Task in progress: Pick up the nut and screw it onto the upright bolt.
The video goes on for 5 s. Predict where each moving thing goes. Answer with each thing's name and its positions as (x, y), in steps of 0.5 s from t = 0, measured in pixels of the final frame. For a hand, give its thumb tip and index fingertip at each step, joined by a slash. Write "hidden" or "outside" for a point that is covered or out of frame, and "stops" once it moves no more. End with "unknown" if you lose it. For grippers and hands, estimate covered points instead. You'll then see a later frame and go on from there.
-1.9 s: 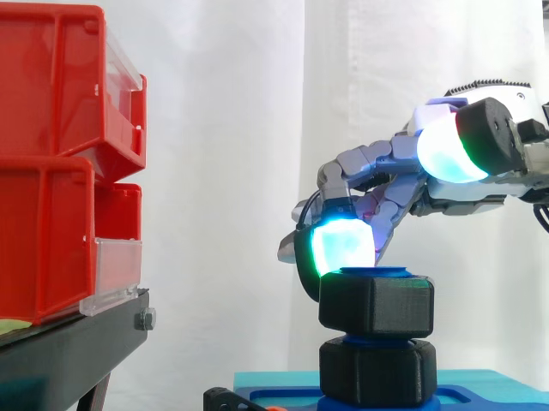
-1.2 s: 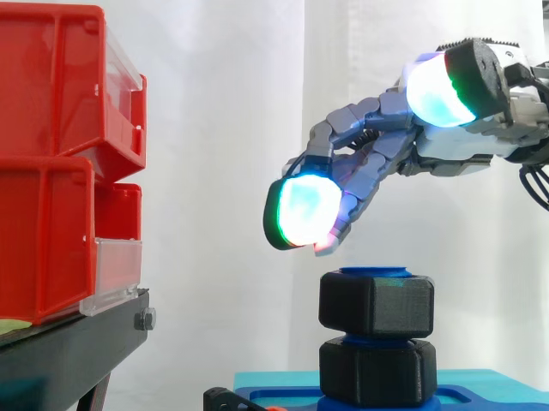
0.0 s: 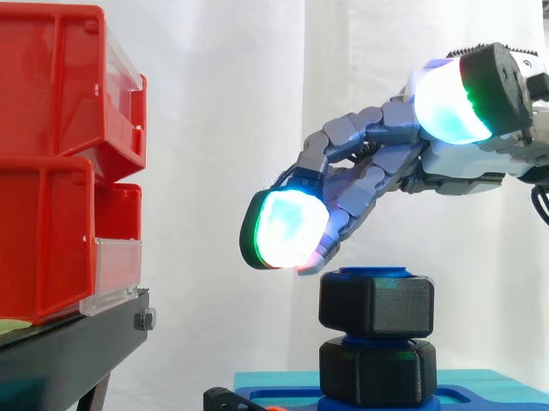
robot hand with glowing fingertips: (416, 104)/(280, 266) (424, 133)/(298, 291) (419, 151)/(334, 292) (413, 170)/(371, 293) (412, 158)/(373, 279) (408, 129)/(311, 251) (416, 138)/(302, 277) (406, 118)/(284, 261) (419, 146)/(285, 285) (422, 152)/(288, 291) (425, 166)/(318, 305)

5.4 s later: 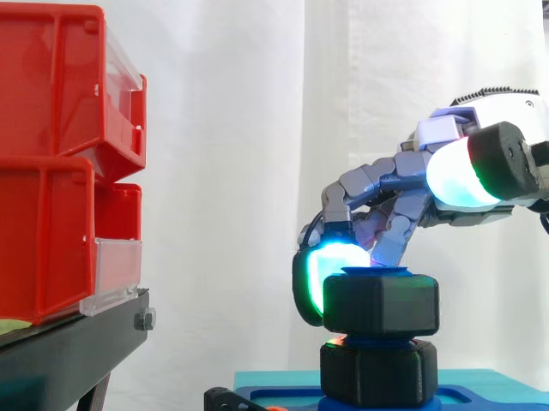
robot hand with glowing fingertips: (428, 177)/(341, 317) (419, 168)/(367, 297) (408, 115)/(301, 259) (400, 89)/(267, 238) (395, 101)/(257, 253) (405, 133)/(275, 280) (414, 165)/(293, 306) (422, 194)/(315, 325) (419, 193)/(348, 314) (414, 147)/(343, 266) (416, 144)/(321, 270)

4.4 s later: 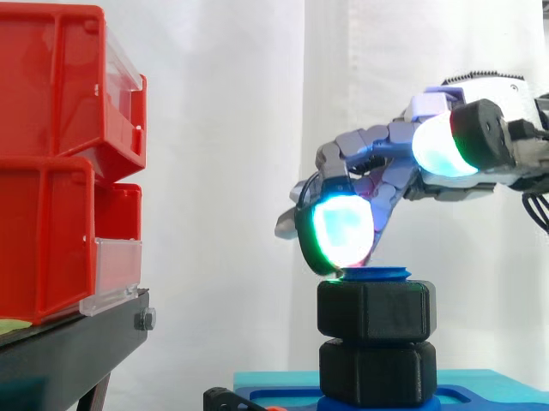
robot hand with glowing fingertips: (413, 148)/(347, 265) (416, 145)/(325, 269) (418, 141)/(303, 273) (421, 141)/(287, 278) (425, 151)/(297, 288) (424, 163)/(324, 297) (421, 171)/(354, 297) (413, 127)/(322, 264) (407, 118)/(285, 265) (405, 153)/(268, 303) (404, 167)/(265, 318)

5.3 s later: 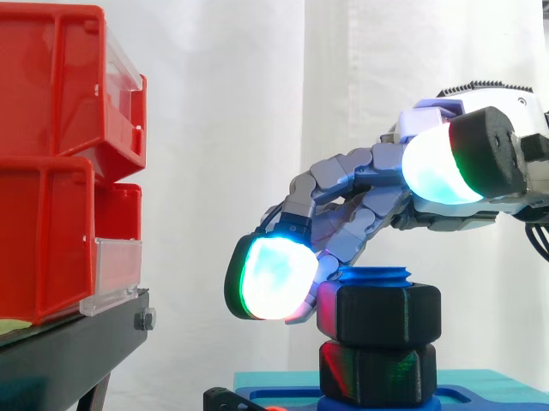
robot hand with glowing fingertips: (403, 168)/(269, 319) (402, 180)/(296, 322) (402, 181)/(324, 312) (396, 160)/(347, 277) (391, 128)/(291, 258) (392, 140)/(285, 271) (394, 151)/(278, 284) (397, 163)/(279, 298) (403, 178)/(294, 313) (405, 191)/(315, 318) (410, 216)/(350, 327)

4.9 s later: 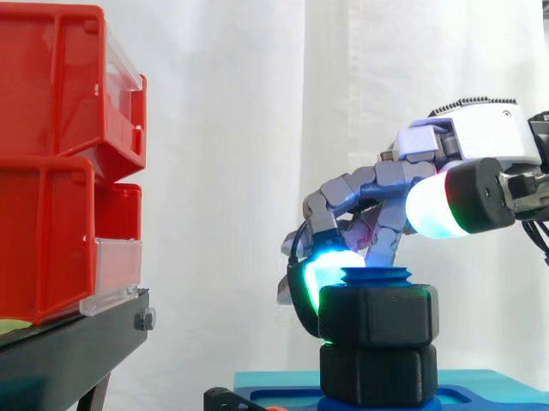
robot hand with glowing fingertips: (407, 210)/(346, 325) (418, 240)/(366, 333) (422, 245)/(361, 333) (416, 212)/(321, 322) (411, 188)/(293, 315) (409, 181)/(284, 316) (409, 186)/(293, 320) (409, 199)/(317, 324) (408, 211)/(341, 327) (410, 216)/(346, 330) (412, 222)/(351, 332)

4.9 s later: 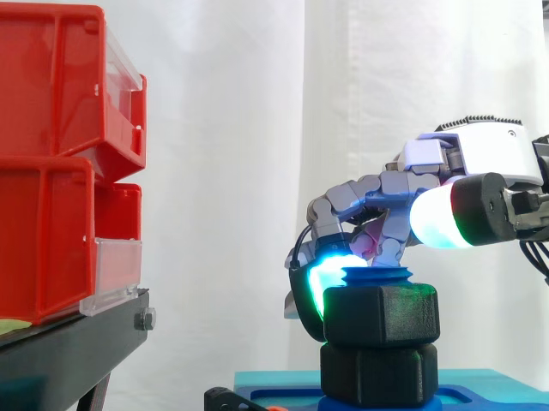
robot hand with glowing fingertips: (412, 220)/(349, 332) (415, 228)/(358, 333) (417, 235)/(367, 334) (414, 227)/(336, 334) (409, 201)/(295, 328) (410, 196)/(288, 334) (423, 226)/(289, 354) (424, 230)/(301, 360) (428, 252)/(312, 370) (437, 271)/(320, 377) (440, 281)/(331, 386)

